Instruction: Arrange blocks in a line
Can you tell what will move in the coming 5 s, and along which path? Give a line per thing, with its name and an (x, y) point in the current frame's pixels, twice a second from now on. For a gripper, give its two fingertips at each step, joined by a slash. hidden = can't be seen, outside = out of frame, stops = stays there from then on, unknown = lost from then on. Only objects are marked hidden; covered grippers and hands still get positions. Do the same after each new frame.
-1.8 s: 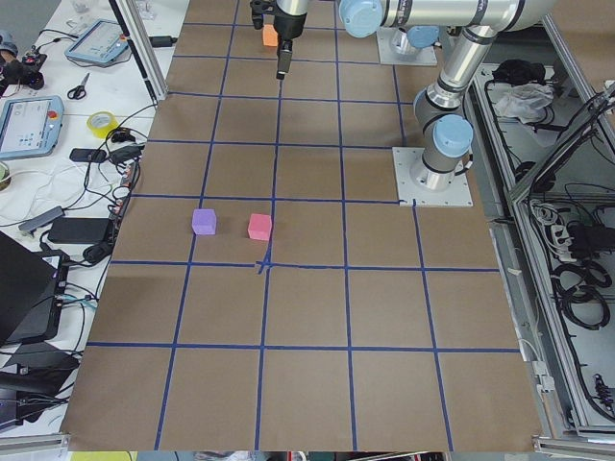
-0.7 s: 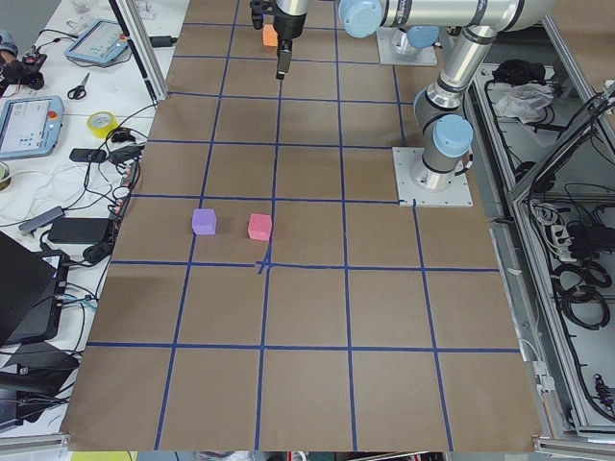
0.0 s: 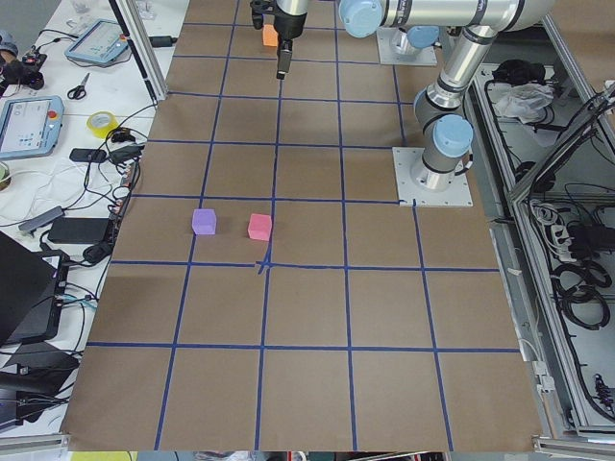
robot's right gripper: outside outside outside outside outside outside (266, 14)/(270, 2) (264, 26)/(268, 14) (266, 32)/(269, 20) (266, 36)/(270, 24) (267, 40)/(270, 28)

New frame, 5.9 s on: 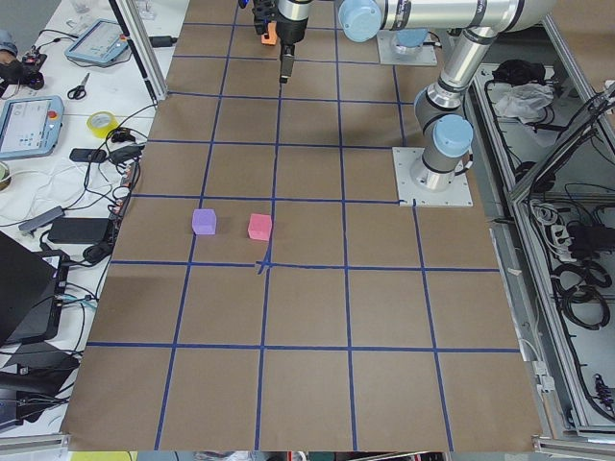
orange block: (269, 34) (261, 38) (250, 61) (239, 87) (242, 93) (244, 98) stops
robot's left gripper: (283, 83)/(282, 61) (283, 82)/(282, 60) (283, 82)/(282, 60) (282, 83)/(282, 61) (282, 82)/(282, 60) (280, 83)/(281, 61) (279, 83)/(279, 61) (276, 82)/(276, 60) (265, 89)/(266, 67) (250, 96)/(251, 76) (246, 101)/(248, 82)
robot's right gripper: (266, 38)/(268, 31) (257, 45)/(260, 37) (244, 68)/(247, 60) (237, 93)/(239, 85) (240, 101)/(242, 92) (242, 104)/(245, 96) (246, 104)/(249, 95) (246, 106)/(250, 91) (245, 82)/(250, 67) (251, 32)/(254, 18) (281, 0)/outside

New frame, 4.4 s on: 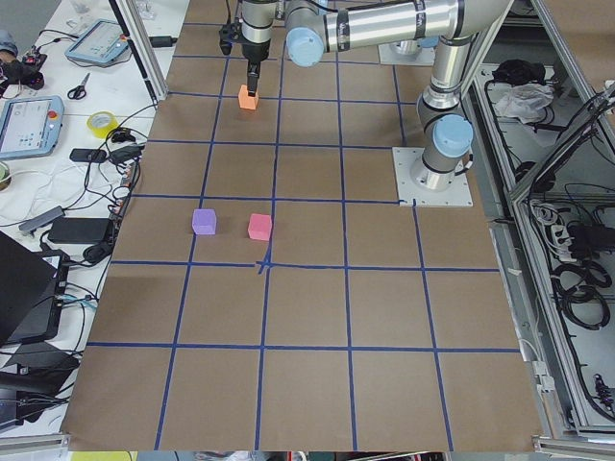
orange block: (248, 97) (248, 97) (248, 97) (248, 96) (247, 95) (236, 118) (219, 156) (201, 194) (207, 205) (217, 211) (225, 217)
robot's left gripper: (252, 96)/(254, 75) (246, 100)/(248, 81) (247, 104)/(248, 85) (252, 105)/(252, 87) (251, 106)/(252, 93) (237, 114)/(238, 104) (214, 148)/(216, 136) (205, 204)/(209, 191) (207, 227)/(211, 213) (224, 228)/(227, 214) (232, 228)/(235, 213)
robot's right gripper: (247, 43)/(250, 29) (275, 6)/outside outside (300, 0)/outside outside outside stops

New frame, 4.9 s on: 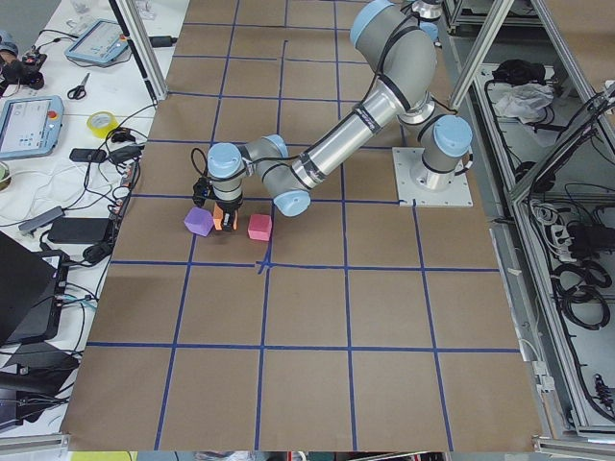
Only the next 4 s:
robot's left gripper: (231, 227)/(234, 213) (234, 228)/(237, 214) (238, 231)/(241, 215) (235, 229)/(240, 205) (255, 169)/(262, 145) (267, 92)/(275, 71) (269, 78)/(270, 58) (275, 76)/(276, 59) (276, 74)/(277, 56)

